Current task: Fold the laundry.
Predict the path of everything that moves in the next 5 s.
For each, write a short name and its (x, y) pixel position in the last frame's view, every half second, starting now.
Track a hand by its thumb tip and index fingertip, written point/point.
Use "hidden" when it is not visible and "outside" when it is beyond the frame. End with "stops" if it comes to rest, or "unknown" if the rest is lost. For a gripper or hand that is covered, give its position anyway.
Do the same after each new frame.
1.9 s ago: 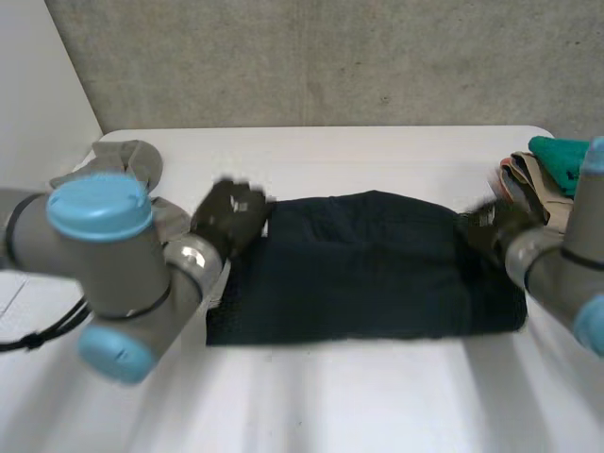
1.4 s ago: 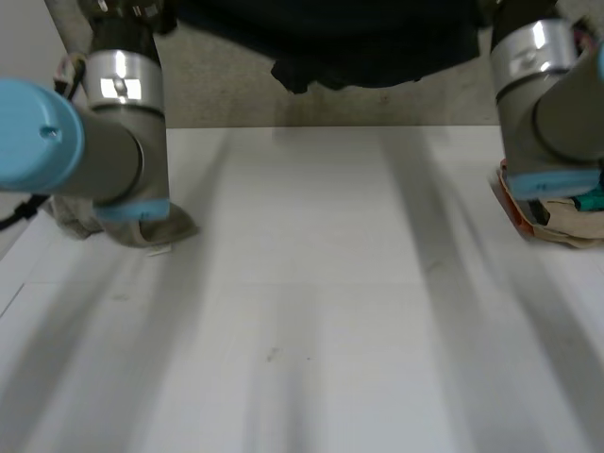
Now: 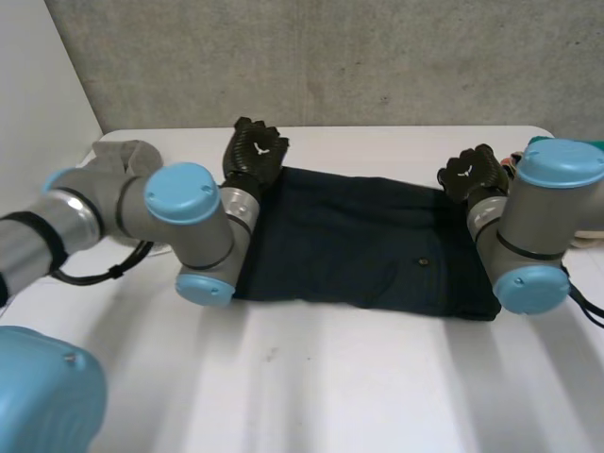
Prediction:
dark navy shorts: (363, 243) (370, 252) (372, 260) (361, 269) (351, 276) (353, 281) (353, 279) (345, 268) (387, 203) (558, 80) (566, 111)
left robot hand: (274, 174)/(285, 146) (274, 196)/(292, 136) (279, 211)/(303, 123) (307, 199)/(331, 102) (340, 215)/(360, 133) (297, 261)/(317, 211) (320, 216)/(370, 117) (362, 247)/(450, 134) (359, 234)/(446, 113) (366, 180)/(455, 35) outside
right robot hand: (451, 198)/(441, 176) (474, 235)/(462, 211) (485, 261)/(471, 226) (452, 237)/(435, 166) (423, 233)/(402, 142) (403, 296)/(375, 229) (413, 276)/(378, 201) (374, 274)/(363, 220) (368, 238)/(361, 200) outside outside

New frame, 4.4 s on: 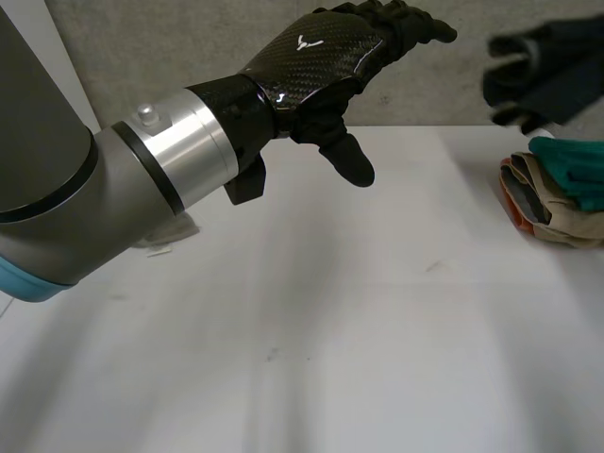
dark navy shorts: (557, 74) (564, 105) (572, 136) (578, 160) stops
gray towel: (117, 196) (117, 196) (117, 196) (117, 196) (116, 193) (131, 197) (213, 230) (262, 249) (262, 249) (266, 248) (273, 246)
left robot hand: (366, 180)/(455, 35) outside outside outside outside (118, 164)/(124, 128) (209, 208)/(222, 135) (231, 238)/(249, 149) (151, 247)/(169, 174) (108, 254)/(126, 190) (119, 257)/(135, 192)
right robot hand: outside outside outside outside outside (430, 275)/(392, 215) (460, 256)/(429, 192) (445, 254)/(419, 196) (360, 279)/(339, 240) (313, 283)/(294, 256) (323, 253)/(301, 227)

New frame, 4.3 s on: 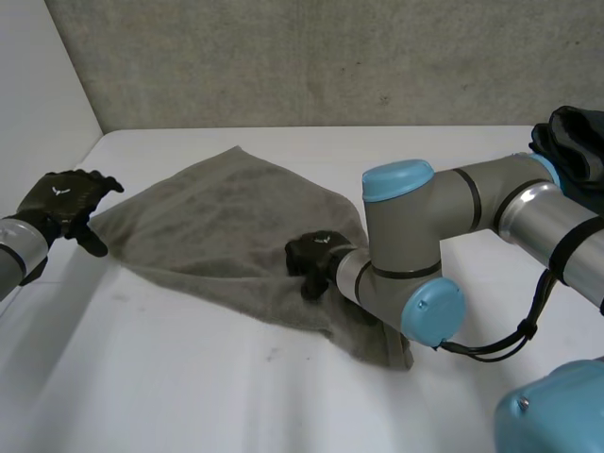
gray towel: (262, 249) (270, 247) (278, 244) (286, 242) (300, 227) (301, 201) (288, 176) (283, 127) (298, 225) (312, 237) (326, 250)
left robot hand: (103, 252)/(122, 190) (115, 256)/(131, 192) (126, 260)/(141, 193) (138, 263)/(150, 195) (159, 270)/(166, 227) (160, 209)/(165, 183) (137, 107)/(142, 80) (130, 139)/(132, 115) (134, 268)/(141, 228) (152, 239)/(160, 207) (170, 210)/(179, 186)
right robot hand: (309, 294)/(291, 267) (319, 265)/(298, 239) (329, 236)/(306, 210) (339, 207)/(313, 182) (336, 172)/(312, 145) (373, 131)/(352, 100) (437, 93)/(422, 61) (446, 151)/(434, 126) (451, 273)/(435, 245) (465, 247)/(451, 224) (479, 222)/(467, 202)

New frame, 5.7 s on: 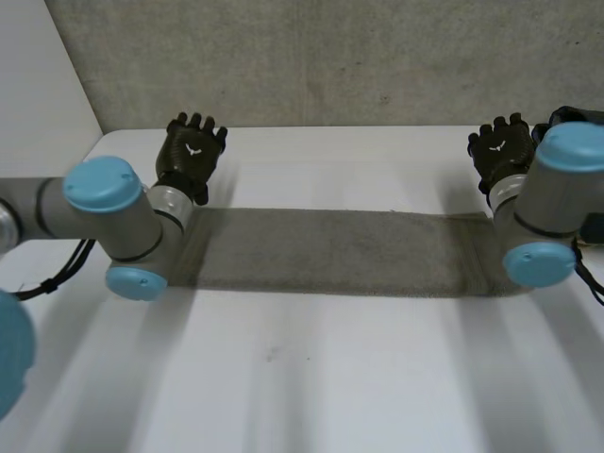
gray towel: (332, 253) (332, 253) (411, 268) (327, 265) (331, 265) (331, 270) (319, 275) (310, 278) (309, 280) (309, 280) (306, 274)
left robot hand: (203, 201)/(223, 130) (183, 233)/(205, 151) (173, 224)/(192, 136) (177, 222)/(193, 129) (240, 260)/(254, 180) (229, 276)/(243, 189) (226, 239)/(241, 139) (248, 239)/(263, 142) (259, 282)/(276, 196) (284, 241)/(337, 143) (298, 260)/(366, 157)
right robot hand: (482, 187)/(473, 137) (493, 293)/(478, 247) outside (255, 287)/(238, 275) (371, 286)/(353, 260) (418, 256)/(401, 226) (369, 252)/(329, 189) (351, 267)/(303, 187) (375, 277)/(343, 203) (339, 317)/(301, 246) (316, 306)/(288, 249)

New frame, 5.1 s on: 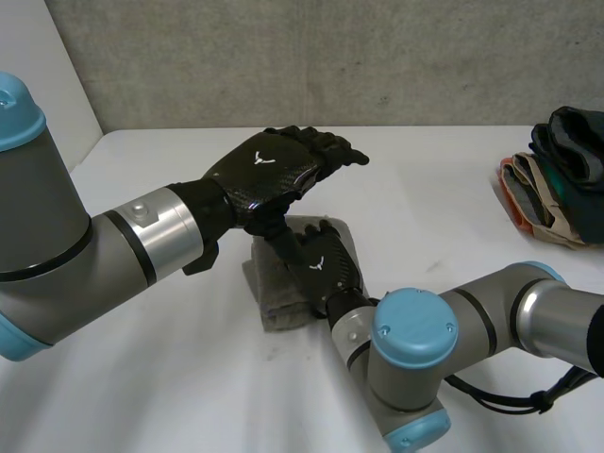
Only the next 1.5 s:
dark navy shorts: (578, 160) (579, 165) (579, 171) (580, 176)
gray towel: (305, 273) (401, 223) (498, 173) (595, 123)
left robot hand: (298, 263)/(367, 160) (302, 250)/(371, 141) (305, 237)/(374, 121) (309, 224)/(377, 102)

